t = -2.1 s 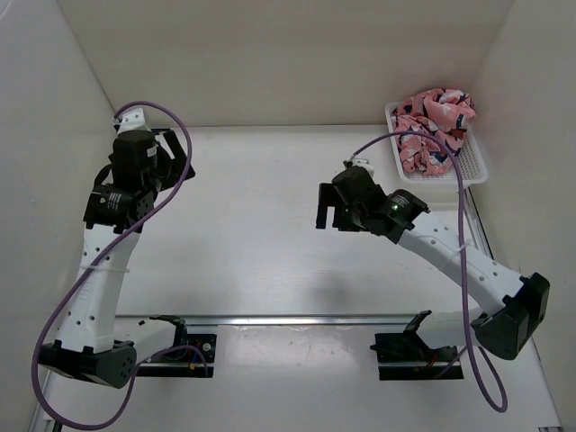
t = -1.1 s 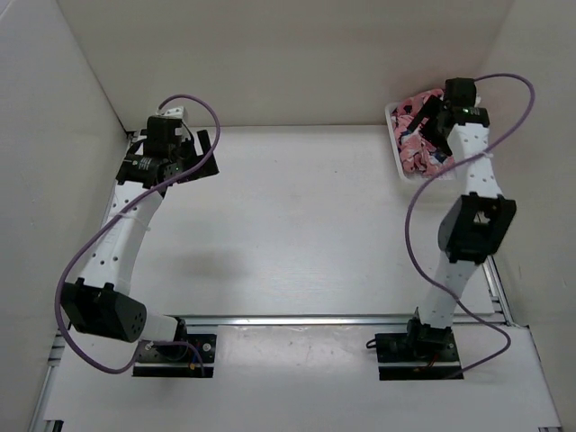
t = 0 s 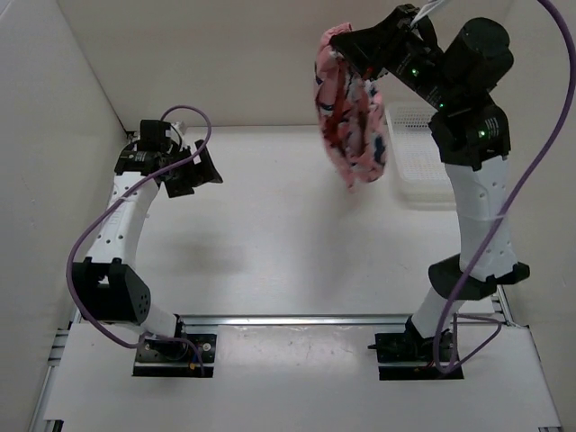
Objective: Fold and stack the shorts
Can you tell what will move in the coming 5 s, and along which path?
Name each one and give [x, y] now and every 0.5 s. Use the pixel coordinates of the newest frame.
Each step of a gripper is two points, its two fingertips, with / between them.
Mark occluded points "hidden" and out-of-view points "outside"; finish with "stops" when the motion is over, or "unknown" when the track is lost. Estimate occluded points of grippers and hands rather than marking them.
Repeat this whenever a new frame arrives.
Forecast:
pink shark-print shorts: [350, 110] [254, 249] [252, 252] [252, 252] [252, 252] [253, 182] [265, 158] [286, 198] [288, 203] [288, 199] [286, 174]
robot's left gripper: [194, 190]/[220, 179] [163, 189]/[188, 173] [187, 270]/[209, 253] [199, 291]/[220, 273] [199, 254]/[199, 254] [160, 148]/[160, 148] [162, 160]/[162, 160] [185, 251]/[193, 243] [191, 276]/[211, 256] [208, 266]/[208, 266] [201, 206]/[201, 206]
robot's right gripper: [335, 35]/[335, 35] [330, 141]/[354, 146] [332, 205]/[347, 210] [314, 208]/[329, 216] [314, 206]/[314, 206] [309, 107]/[309, 107] [349, 151]/[351, 151] [368, 254]/[379, 264] [353, 263]/[367, 278] [350, 255]/[362, 267] [357, 193]/[357, 193]

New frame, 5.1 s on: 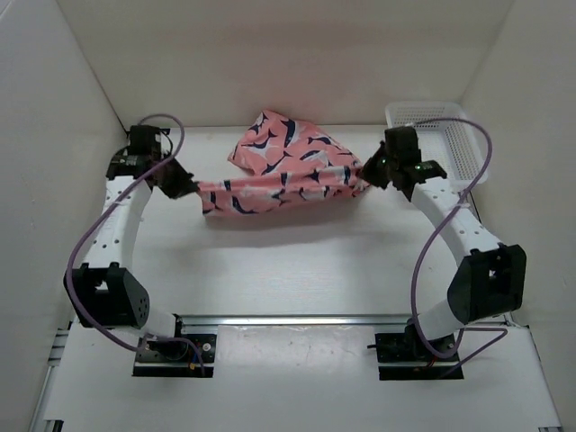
pink shark-print shorts: [285, 170] [290, 206] [290, 208] [290, 208] [291, 202] [295, 203] [299, 211] [291, 193] [258, 192] [237, 232] [260, 238]
robot's left gripper: [197, 189]/[197, 189] [196, 259]/[203, 251] [190, 282]/[206, 264] [206, 271]/[206, 271] [205, 248]/[205, 248] [205, 261]/[205, 261] [204, 260]/[204, 260] [191, 200]/[191, 200] [114, 136]/[114, 136] [53, 150]/[53, 150] [175, 131]/[175, 131]
robot's right gripper: [359, 175]/[359, 175] [369, 253]/[384, 264] [364, 252]/[378, 266] [357, 257]/[370, 271] [359, 249]/[359, 249] [366, 270]/[380, 283] [360, 273]/[369, 284] [372, 205]/[372, 205] [394, 155]/[394, 155] [407, 183]/[407, 183] [350, 179]/[350, 179]

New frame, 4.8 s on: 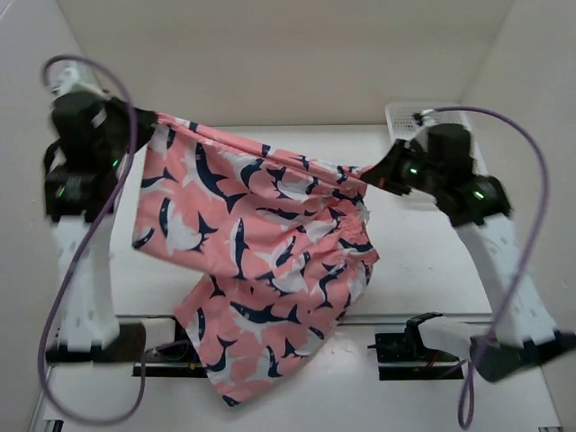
pink shark-print shorts: [256, 252] [267, 215] [270, 214] [279, 239] [282, 248] [282, 248] [282, 247] [284, 243] [284, 257] [284, 254] [287, 239]
robot's left gripper: [152, 113]/[152, 113] [185, 128]/[185, 128] [189, 158]/[189, 158] [208, 250]/[208, 250] [203, 283]/[224, 264] [210, 290]/[221, 280] [211, 254]/[211, 254] [207, 249]/[207, 249] [205, 294]/[227, 276] [207, 293]/[230, 276] [219, 246]/[239, 233]
robot's right gripper: [364, 176]/[364, 176] [340, 168]/[340, 168] [350, 170]/[350, 170] [368, 213]/[368, 213] [364, 245]/[384, 257] [369, 245]/[373, 247] [368, 228]/[368, 228] [372, 211]/[372, 211] [362, 252]/[384, 266] [357, 252]/[368, 260] [364, 245]/[364, 245]

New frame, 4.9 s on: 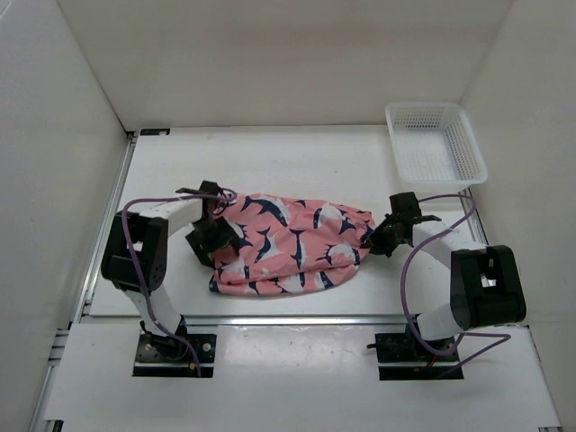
pink shark-print shorts: [287, 244] [287, 222] [287, 221] [287, 221] [287, 235] [287, 240] [287, 240] [284, 237] [276, 235] [267, 238] [262, 239]
robot's left gripper: [216, 268]/[236, 254] [211, 237]/[233, 224] [219, 253]/[220, 252] [218, 238]/[218, 238] [208, 258]/[208, 258] [205, 259]/[226, 246] [214, 243]/[231, 234] [214, 246]/[227, 239] [219, 247]/[219, 247] [220, 246]/[220, 246] [199, 244]/[218, 232]
robot's right gripper: [363, 248]/[363, 248] [360, 227]/[368, 236] [368, 231]/[373, 235] [370, 223]/[370, 223] [369, 242]/[369, 242] [364, 248]/[384, 262] [364, 249]/[367, 252] [369, 221]/[370, 221] [331, 196]/[331, 197] [250, 233]/[250, 232] [219, 229]/[238, 218]

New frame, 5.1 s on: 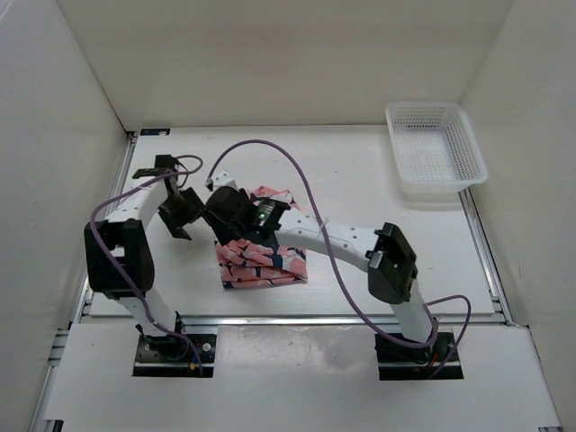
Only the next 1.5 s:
pink shark-print shorts: [261, 239] [261, 239] [262, 236] [268, 225]
robot's left gripper: [192, 238]/[210, 225] [221, 228]/[243, 222] [227, 231]/[229, 230] [229, 199]/[250, 193]
robot's right gripper: [223, 231]/[242, 220] [297, 218]/[308, 219] [284, 234]/[284, 234] [294, 197]/[318, 202]

